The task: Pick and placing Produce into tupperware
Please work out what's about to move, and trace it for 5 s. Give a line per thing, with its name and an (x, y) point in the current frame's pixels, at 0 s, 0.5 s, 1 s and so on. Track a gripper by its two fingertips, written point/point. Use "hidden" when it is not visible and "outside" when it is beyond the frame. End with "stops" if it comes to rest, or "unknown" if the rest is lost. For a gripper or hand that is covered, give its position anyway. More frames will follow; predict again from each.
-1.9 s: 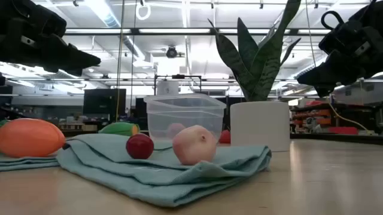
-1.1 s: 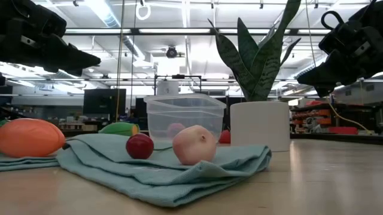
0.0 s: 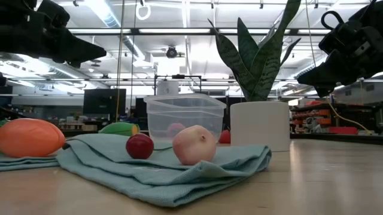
toy corn with green husk: (119, 131) (119, 131) (119, 131) (119, 131) (117, 131) (118, 131) (130, 122) (157, 90) (177, 64) (186, 78) (181, 105)
robot's left gripper: (107, 54)/(105, 52) (119, 55)/(120, 52) (135, 87)/(134, 87) (126, 110)/(122, 110) (127, 130)/(119, 131) (128, 134)/(121, 136) (130, 131)/(123, 135) (168, 81)/(164, 80) (189, 57)/(183, 47) (196, 88)/(189, 81) (191, 104)/(182, 96)

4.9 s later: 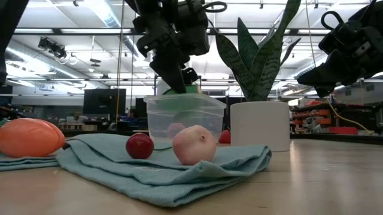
toy corn with green husk: (181, 100) (180, 123) (180, 132) stops
robot's left gripper: (191, 104)/(182, 96) (188, 103)/(178, 97) (183, 73)/(176, 71) (179, 76)/(179, 70) (172, 100)/(164, 97) (164, 114)/(155, 113) (184, 107)/(174, 105) (186, 110)/(173, 107) (184, 118)/(167, 115) (183, 129)/(167, 126) (183, 129)/(168, 126)

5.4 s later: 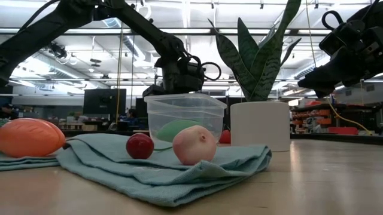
clear plastic container: (186, 119) (188, 119) (190, 119) stops
robot's left gripper: (185, 129)/(170, 126) (185, 128)/(173, 126) (184, 128)/(173, 127) (180, 129)/(172, 128) (180, 130)/(173, 129) (183, 116)/(177, 114) (189, 108)/(184, 102) (183, 121)/(176, 116) (193, 120)/(187, 116) (195, 120)/(188, 116) (187, 132)/(179, 129)

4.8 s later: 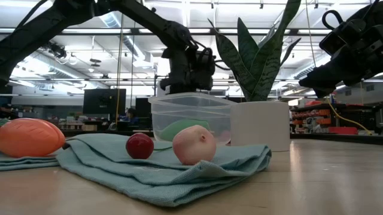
pinkish-red toy vegetable: hidden hidden hidden hidden hidden hidden hidden hidden (169, 131) (164, 132) (150, 132)
robot's left gripper: (189, 126)/(181, 122) (190, 132)/(182, 130) (191, 132)/(185, 130) (192, 132)/(186, 130) (192, 132)/(186, 130) (192, 132)/(186, 130) (193, 132)/(188, 131) (191, 132)/(187, 131) (190, 132)/(188, 131) (188, 132)/(188, 132) (184, 132)/(184, 132)

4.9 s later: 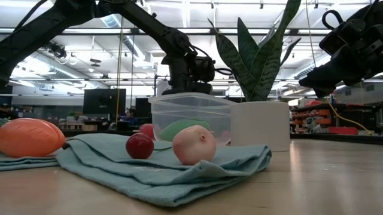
pinkish-red toy vegetable: (150, 132) (150, 132) (150, 132) (150, 132) (149, 132) (149, 133) (150, 133) (165, 112) (181, 91) (196, 82) (205, 89)
robot's left gripper: (186, 132)/(186, 132) (173, 124)/(172, 125) (163, 101)/(165, 99) (148, 123)/(151, 119) (147, 131)/(147, 129) (149, 135)/(149, 134) (149, 135)/(149, 134) (158, 116)/(158, 113) (180, 94)/(178, 85) (197, 89)/(193, 79) (203, 99)/(198, 91)

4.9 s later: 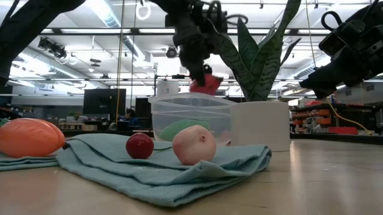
toy corn with green husk: (185, 132) (185, 132) (187, 131) (192, 131) stops
pinkish-red toy vegetable: (206, 85) (200, 102) (206, 130) stops
robot's left gripper: (206, 94)/(202, 86) (201, 110)/(197, 102) (206, 107)/(201, 99) (215, 82)/(218, 75) (197, 89)/(200, 83) (206, 54)/(206, 48) (215, 4)/outside outside outside outside (157, 24)/(157, 23)
robot's right gripper: (308, 79)/(300, 86) (308, 79)/(300, 86) (308, 79)/(300, 86) (308, 79)/(300, 86) (305, 80)/(298, 87) (284, 75)/(284, 79) (274, 75)/(275, 79) (273, 78)/(274, 83) (273, 77)/(274, 82) (273, 78)/(274, 83) (265, 84)/(267, 89)

